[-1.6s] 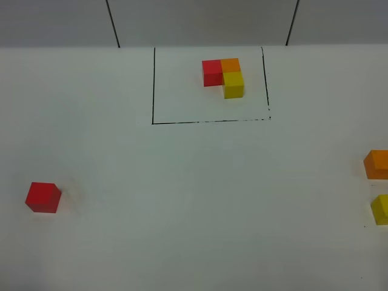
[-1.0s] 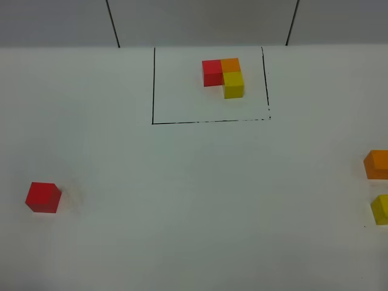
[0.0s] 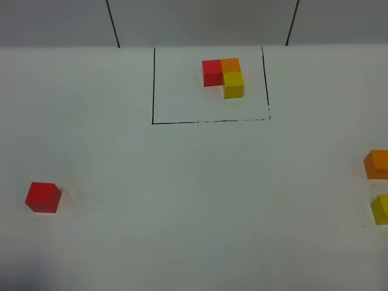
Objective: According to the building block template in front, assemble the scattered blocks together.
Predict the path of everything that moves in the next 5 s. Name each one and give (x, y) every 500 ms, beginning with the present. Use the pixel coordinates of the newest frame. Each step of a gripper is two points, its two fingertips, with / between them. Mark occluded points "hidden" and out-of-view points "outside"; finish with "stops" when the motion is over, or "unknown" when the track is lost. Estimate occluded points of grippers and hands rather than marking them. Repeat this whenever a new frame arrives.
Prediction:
red cube: (44, 198) (44, 198) (44, 198) (44, 198) (44, 198) (44, 198) (49, 188) (62, 166) (144, 132) (203, 132) (211, 137)
left gripper: outside outside (30, 209)/(0, 209) (47, 205)/(3, 203) (64, 204)/(11, 201) (71, 203)/(17, 201) (72, 192)/(27, 188) (74, 167)/(49, 161) (153, 138)/(136, 125) (208, 141)/(200, 124) (213, 146)/(209, 129)

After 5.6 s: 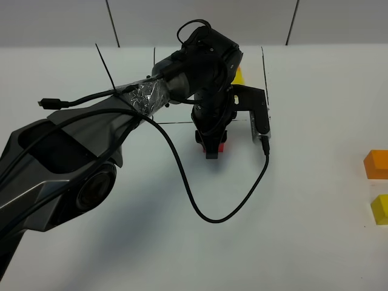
left gripper: (212, 147)/(212, 129) (198, 126)/(192, 110) (184, 106)/(171, 91) (120, 102)/(101, 89) (23, 116)/(0, 104) outside outside outside outside outside outside
right gripper: outside outside outside outside outside outside outside outside outside (369, 199)/(387, 198) (351, 162)/(387, 160)

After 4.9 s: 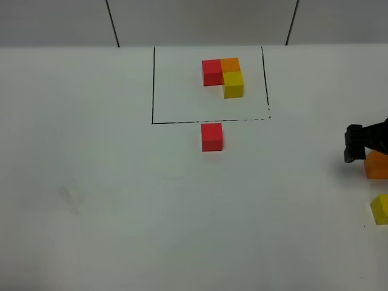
orange cube: (378, 164) (378, 164) (378, 164) (378, 164) (348, 154) (300, 138) (260, 128) (247, 136) (242, 137) (237, 136) (235, 136)
right gripper: (350, 158)/(387, 157) (356, 172)/(387, 169) (358, 172)/(387, 170) (361, 172)/(387, 169) (337, 162)/(355, 155) (297, 146)/(304, 134) (264, 137)/(261, 120) (251, 146)/(249, 128) (246, 147)/(244, 129) (241, 146)/(239, 128) (239, 146)/(237, 128)

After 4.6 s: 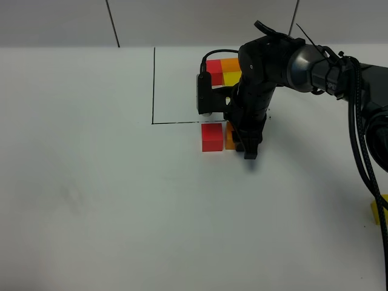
yellow cube: (384, 210) (384, 210) (384, 210) (384, 210) (384, 210) (384, 210) (384, 210) (384, 210) (384, 210) (384, 210) (363, 202)
right gripper: (240, 146)/(238, 128) (239, 147)/(237, 128) (237, 147)/(236, 129) (236, 147)/(235, 129) (236, 148)/(234, 129) (237, 146)/(236, 122) (275, 148)/(280, 127) (361, 165)/(384, 162) (368, 189)/(387, 188) (370, 214)/(387, 212) (349, 209)/(372, 209)

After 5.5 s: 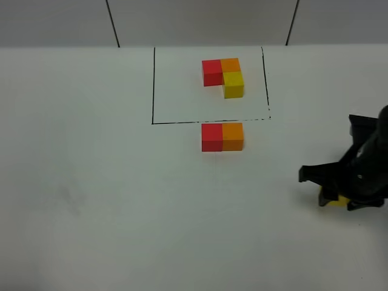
yellow cube: (335, 192) (285, 180) (241, 169) (236, 166) (234, 164) (234, 162) (235, 159) (234, 158) stops
right gripper: (323, 199)/(352, 200) (271, 188)/(300, 189) (227, 179)/(255, 179) (222, 176)/(249, 176) (220, 174)/(248, 174) (221, 172)/(248, 172) (221, 169)/(248, 168) (221, 167)/(248, 167) (221, 167)/(248, 166) stops

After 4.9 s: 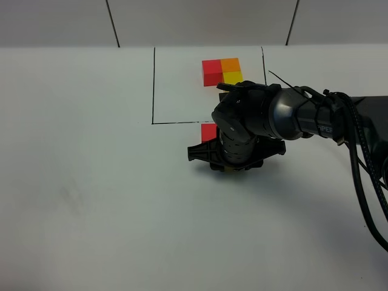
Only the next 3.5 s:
right gripper: (221, 167)/(248, 166) (227, 147)/(273, 145) (248, 118)/(307, 115) outside outside outside outside outside

